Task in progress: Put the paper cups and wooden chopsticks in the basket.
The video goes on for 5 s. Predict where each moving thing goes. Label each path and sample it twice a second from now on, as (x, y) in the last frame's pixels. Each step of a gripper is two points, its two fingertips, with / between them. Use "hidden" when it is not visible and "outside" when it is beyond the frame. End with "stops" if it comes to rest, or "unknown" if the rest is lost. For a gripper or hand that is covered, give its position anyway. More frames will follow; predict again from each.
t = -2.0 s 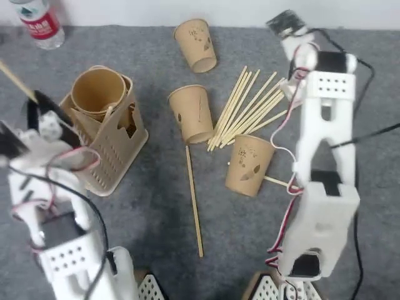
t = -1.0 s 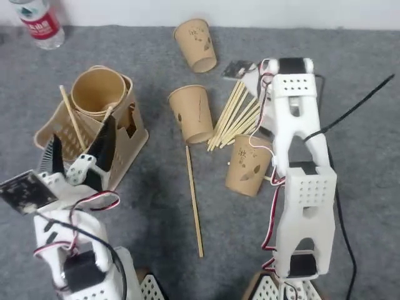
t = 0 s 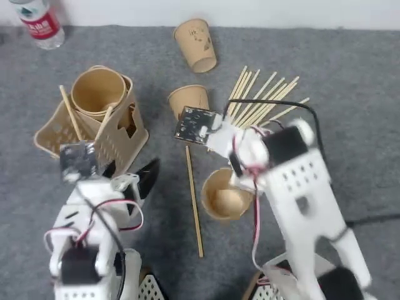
brown paper cup: (227, 194) (227, 190) (226, 193) (241, 177) (204, 88) (155, 62) (121, 66) (106, 70) (101, 79) (97, 91) (97, 91)
left gripper: (114, 161)/(158, 159) (115, 170)/(159, 167) (95, 172)/(138, 165) (93, 174)/(136, 164) (94, 175)/(137, 166) (96, 174)/(139, 166) (99, 174)/(142, 166) (101, 173)/(144, 166) (102, 173)/(145, 166) (104, 173)/(147, 167) (115, 172)/(158, 171)
right gripper: (238, 186)/(249, 181) (216, 211)/(229, 199) (216, 214)/(223, 208) (229, 194)/(235, 188) (208, 116)/(215, 108) (161, 88)/(168, 80) (127, 85)/(134, 77) (123, 80)/(129, 73) (126, 83)/(134, 72) (145, 79)/(169, 56) (275, 72)/(307, 57)

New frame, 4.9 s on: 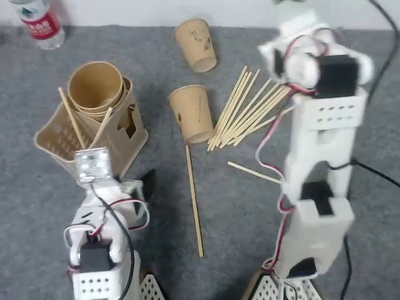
wooden chopstick: (194, 201) (194, 201) (194, 201) (194, 201) (194, 201) (194, 201) (192, 200) (183, 195) (173, 189) (72, 116) (20, 80)
wooden chopstick: (281, 182) (281, 182) (281, 182) (281, 182) (281, 182) (281, 183) (283, 181) (292, 166) (301, 151) (283, 137) (250, 122)
left gripper: (111, 171)/(154, 169) (130, 174)/(173, 178) (150, 178)/(189, 186) (170, 178)/(201, 185) (173, 171)/(203, 175) (179, 167)/(199, 170) (187, 164)/(194, 164) (184, 160)/(190, 161) (181, 156)/(187, 158) (76, 109)/(85, 105) (11, 93)/(25, 81)
right gripper: (275, 59)/(308, 45) (275, 121)/(304, 104) (279, 166)/(306, 149) (286, 180)/(310, 163) (284, 193)/(303, 177) (285, 192)/(297, 181) (290, 188)/(295, 183) (300, 175)/(305, 170) (310, 163)/(316, 157) (288, 147)/(295, 142) (256, 134)/(263, 128)

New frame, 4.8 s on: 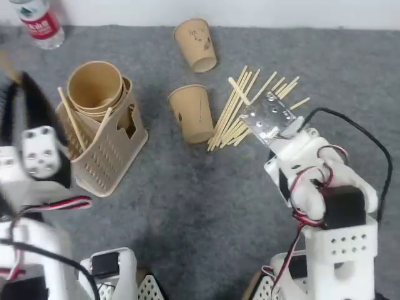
wooden chopstick: (11, 72) (33, 92) (55, 111) (72, 127) hidden hidden hidden (72, 127) stops
wooden chopstick: (272, 128) (217, 112) (162, 96) (104, 86) (48, 98) (44, 109) (41, 119) (50, 136) (71, 157) stops
left gripper: (13, 81)/(24, 73) (8, 111)/(28, 94) (4, 141)/(31, 115) (3, 177)/(36, 146) (16, 224)/(43, 201) (19, 223)/(46, 201) (22, 223)/(49, 200) (24, 223)/(51, 200) (19, 224)/(41, 200) (0, 220)/(4, 190) (0, 181)/(24, 144)
right gripper: (275, 138)/(282, 133) (229, 129)/(235, 122) (182, 119)/(189, 112) (131, 112)/(137, 105) (72, 116)/(77, 110) (66, 125)/(71, 117) (59, 134)/(65, 125) (68, 122)/(82, 101) (129, 89)/(167, 49) (281, 100)/(345, 77) (331, 122)/(399, 109)

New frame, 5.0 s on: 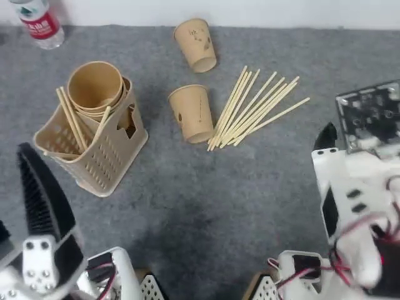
brown paper cup: (191, 114) (191, 114) (191, 114) (191, 114) (191, 114) (191, 114) (190, 119) (189, 135) (188, 146) stops
left gripper: (0, 181)/(24, 144) (43, 134)/(73, 107) (85, 88)/(123, 71) (128, 41)/(172, 34) (169, 76)/(204, 80) (172, 87)/(199, 91) (177, 94)/(195, 97) (182, 115)/(191, 120) (175, 132)/(185, 139) (164, 138)/(180, 146) (160, 141)/(178, 148)
right gripper: (331, 122)/(399, 109) (316, 137)/(371, 127) (301, 151)/(343, 145) (286, 165)/(314, 163) (286, 165)/(314, 163) (286, 165)/(314, 163) (285, 165)/(313, 163) stops

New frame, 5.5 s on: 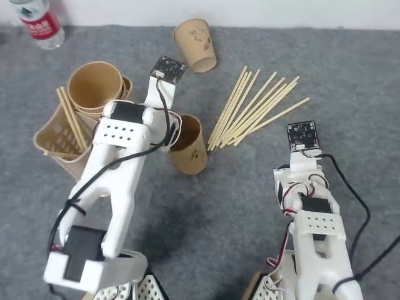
brown paper cup: (186, 144) (187, 146) (189, 148) (190, 143) (185, 120) (127, 77) (100, 45) (93, 40) (93, 50) (103, 65) (101, 77)
left gripper: (160, 142)/(176, 148) (160, 140)/(179, 144) (162, 140)/(180, 142) (169, 140)/(176, 143) (158, 112)/(166, 113) (88, 58)/(100, 56) (66, 29)/(77, 27) (62, 29)/(72, 27) (64, 43)/(74, 41) (71, 60)/(86, 58) (50, 63)/(78, 56)
right gripper: (283, 166)/(311, 164) (283, 166)/(311, 164) (283, 166)/(311, 164) (283, 166)/(311, 164) (281, 159)/(309, 156) (270, 128)/(301, 122) (255, 108)/(282, 105) (248, 102)/(271, 101) (246, 103)/(266, 102) (247, 103)/(262, 103) (248, 104)/(258, 104)

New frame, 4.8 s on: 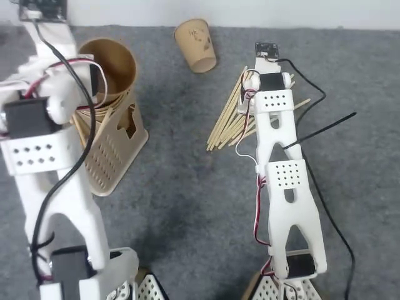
brown paper cup: (105, 70) (96, 88) stops
brown paper cup: (196, 45) (196, 45) (196, 45) (196, 45) (196, 45) (194, 45) (188, 46) stops
wooden chopstick: (244, 108) (244, 108) (244, 108) (244, 108) (244, 108) (242, 109) (238, 112) (229, 73) (130, 53) (51, 81) (42, 102)
left gripper: (70, 66)/(91, 64) (19, 59)/(59, 45) (0, 128)/(1, 105) (5, 186)/(33, 162) (0, 209)/(14, 183) (0, 229)/(13, 204) (0, 227)/(17, 201) (0, 226)/(19, 200) (0, 225)/(24, 199) (0, 222)/(25, 197) (3, 218)/(28, 192)
right gripper: (248, 104)/(258, 104) (248, 104)/(258, 104) (259, 73)/(271, 72) (247, 76)/(267, 72) (244, 104)/(262, 101) (235, 113)/(250, 109) (234, 114)/(242, 111) (230, 87)/(237, 84) (151, 82)/(157, 77) (58, 96)/(64, 88) (39, 108)/(44, 101)

